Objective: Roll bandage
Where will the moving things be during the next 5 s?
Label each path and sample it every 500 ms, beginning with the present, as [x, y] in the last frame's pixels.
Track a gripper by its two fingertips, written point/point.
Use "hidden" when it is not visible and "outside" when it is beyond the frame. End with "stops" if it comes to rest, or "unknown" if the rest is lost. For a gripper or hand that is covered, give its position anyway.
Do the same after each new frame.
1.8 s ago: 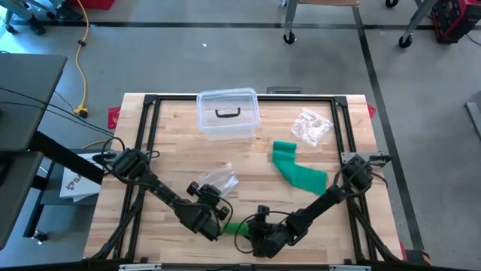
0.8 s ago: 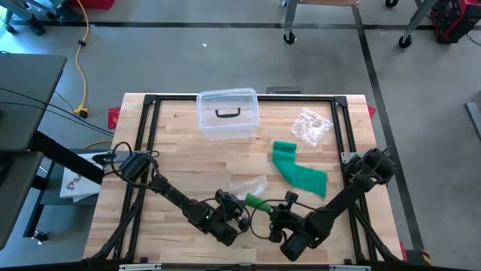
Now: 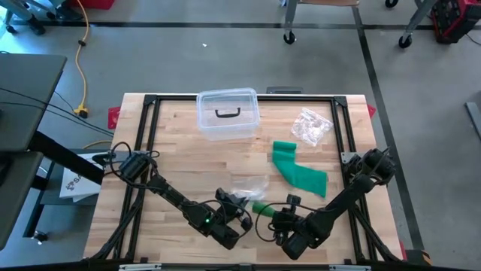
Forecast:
rolled green bandage: [265, 209] [260, 209] [257, 207] [256, 202] [257, 198] [255, 203] [263, 216] [263, 211] [261, 206] [264, 207] [265, 208]
clear plastic bag: [249, 188] [248, 187] [249, 189] [250, 190] [251, 191] [249, 198] [259, 204] [261, 205] stops
robot's left gripper: [249, 198]/[249, 198] [250, 199]/[250, 199] [252, 199]/[252, 199] [255, 202]/[255, 202] [252, 203]/[252, 203] [259, 210]/[259, 210] [269, 218]/[269, 218] [266, 218]/[266, 219] [261, 223]/[264, 231] [263, 223]/[267, 231] [259, 212]/[262, 225]
robot's right gripper: [274, 214]/[274, 213] [265, 216]/[266, 214] [269, 206]/[269, 205] [260, 207]/[260, 206] [261, 200]/[262, 199] [259, 210]/[260, 208] [268, 223]/[269, 222] [270, 216]/[271, 215] [267, 211]/[268, 210] [270, 215]/[271, 214] [271, 215]/[272, 214]

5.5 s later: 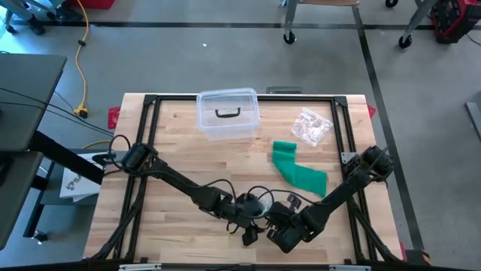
rolled green bandage: [265, 208] [265, 208] [264, 209] [262, 209] [259, 210] [257, 209] [254, 202] [249, 202] [243, 202] [238, 203] [235, 210]
clear plastic bag: [264, 205] [264, 205] [262, 205] [259, 205] [256, 205] [253, 205] [250, 201] [245, 201] [240, 202] [236, 203] [235, 211]
robot's left gripper: [260, 218]/[264, 231] [265, 215]/[263, 225] [252, 198]/[252, 212] [243, 198]/[243, 208] [240, 212]/[240, 221] [248, 219]/[247, 229] [256, 219]/[255, 228] [253, 212]/[254, 218] [254, 222]/[254, 222] [256, 228]/[256, 228] [247, 230]/[247, 230]
robot's right gripper: [271, 215]/[272, 214] [271, 216]/[272, 215] [271, 216]/[272, 215] [272, 216]/[272, 215] [269, 219]/[269, 218] [269, 219]/[269, 218] [264, 215]/[265, 214] [257, 213]/[258, 212] [253, 209]/[253, 208] [246, 210]/[248, 206] [260, 225]/[260, 210]

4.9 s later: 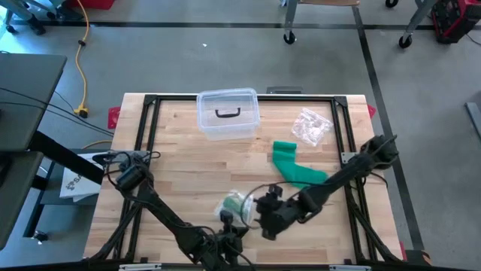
rolled green bandage: [234, 206] [236, 224] [240, 227] [242, 228] [254, 224] [273, 213] [274, 208] [274, 208] [276, 206] [278, 203] [277, 224]
clear plastic bag: [234, 207] [236, 225] [239, 226] [240, 227] [251, 223] [267, 216] [268, 216] [268, 215] [271, 212] [274, 209] [275, 224]
robot's left gripper: [248, 229]/[248, 229] [246, 232]/[246, 232] [249, 226]/[249, 226] [251, 224]/[251, 224] [244, 224]/[244, 224] [242, 217]/[242, 217] [236, 209]/[237, 212] [237, 217]/[239, 223] [246, 223]/[247, 229] [253, 226]/[254, 231] [263, 224]/[264, 233]
robot's right gripper: [255, 219]/[257, 206] [270, 221]/[271, 207] [267, 235]/[265, 221] [263, 230]/[263, 223] [268, 217]/[268, 216] [282, 209]/[282, 209] [267, 202]/[267, 202] [280, 241]/[280, 239] [275, 233]/[269, 227] [271, 220]/[271, 220] [278, 221]/[278, 221]

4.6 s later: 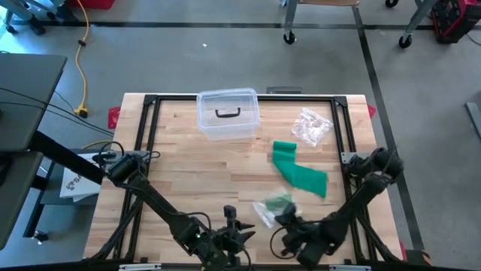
rolled green bandage: [278, 202] [277, 229] [275, 231] [264, 228] [256, 229] stops
clear plastic bag: [275, 208] [275, 228] [272, 230] [263, 228] [255, 229] stops
robot's left gripper: [255, 225]/[255, 231] [264, 219]/[265, 229] [268, 219]/[270, 229] [264, 227]/[264, 227] [260, 225]/[260, 225] stops
robot's right gripper: [274, 217]/[274, 217] [277, 223]/[277, 223] [274, 226]/[274, 226] [278, 229]/[277, 225] [279, 224]/[279, 223] [292, 217]/[292, 210] [270, 231]/[270, 222] [266, 229]/[266, 228] [265, 230]/[264, 225] [265, 230]/[265, 230] [261, 226]/[261, 225]

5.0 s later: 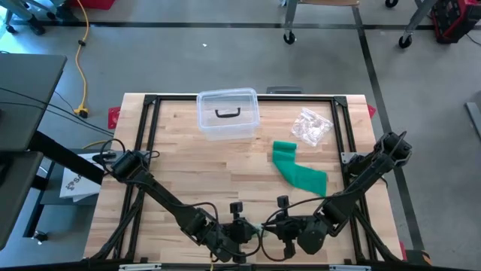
rolled green bandage: [254, 230] [255, 230] [255, 231] [257, 232] [256, 230] [257, 229] [260, 227] [262, 228] [266, 228] [268, 230] [267, 233]
clear plastic bag: [255, 230] [255, 229] [255, 230] [257, 231] [256, 229] [257, 228] [260, 227] [262, 226] [265, 226] [267, 228] [267, 231]
robot's left gripper: [260, 228]/[260, 228] [260, 228]/[260, 228] [260, 228]/[260, 228] [260, 228]/[260, 228] [260, 228]/[260, 228] [257, 223]/[257, 225] [265, 218]/[266, 226] [264, 224]/[264, 225] [262, 225]/[263, 226] [267, 216]/[268, 225] [263, 220]/[263, 230]

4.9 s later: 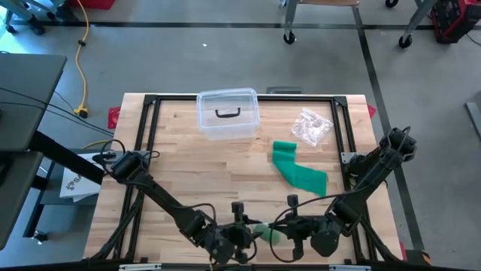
rolled green bandage: [267, 233] [267, 230] [267, 227] [266, 228] [266, 230] [265, 230] [264, 230] [264, 230] [265, 230] [264, 226] [218, 197]
clear plastic bag: [267, 231] [266, 229] [265, 227] [265, 228] [265, 229] [264, 230] [262, 230] [261, 230] [261, 230] [261, 226] [220, 197]
robot's left gripper: [263, 221]/[263, 231] [254, 225]/[255, 235] [271, 221]/[271, 231] [272, 226]/[272, 228] [262, 227]/[262, 229] [249, 229]/[249, 231] [245, 230]/[246, 232] [246, 229]/[246, 235] [251, 221]/[253, 234] [257, 222]/[257, 228] [211, 186]/[211, 186]

